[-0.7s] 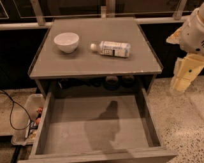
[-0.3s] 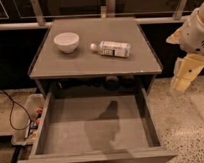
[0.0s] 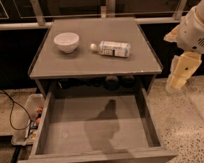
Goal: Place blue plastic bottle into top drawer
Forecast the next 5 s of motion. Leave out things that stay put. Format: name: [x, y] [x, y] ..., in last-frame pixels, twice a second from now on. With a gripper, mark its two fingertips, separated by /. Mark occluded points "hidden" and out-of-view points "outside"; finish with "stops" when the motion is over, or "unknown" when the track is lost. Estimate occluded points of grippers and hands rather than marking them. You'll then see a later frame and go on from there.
robot gripper: [172, 91]/[165, 39] [158, 80]/[156, 33] [147, 73]/[149, 30] [138, 69]/[142, 29] [129, 65]/[135, 28] [119, 62]/[125, 28] [113, 60]/[118, 28] [111, 61]/[115, 30] [111, 63]/[114, 35] [110, 60]/[112, 39] [110, 56]/[110, 45]

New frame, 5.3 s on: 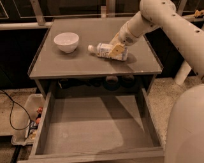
clear plastic bottle with blue label: [109, 52] [110, 51] [111, 52] [118, 56] [124, 60] [124, 76] [120, 88] [113, 98] [107, 110] [105, 111] [104, 112]
robot gripper: [110, 56]/[109, 45] [110, 55]/[110, 44] [112, 56]/[112, 45] [119, 61]/[119, 47] [125, 66]/[127, 49] [124, 82]/[126, 66] [121, 94]/[123, 78] [114, 103]/[116, 88] [107, 116]/[109, 102] [105, 117]/[108, 103] [103, 118]/[107, 104]

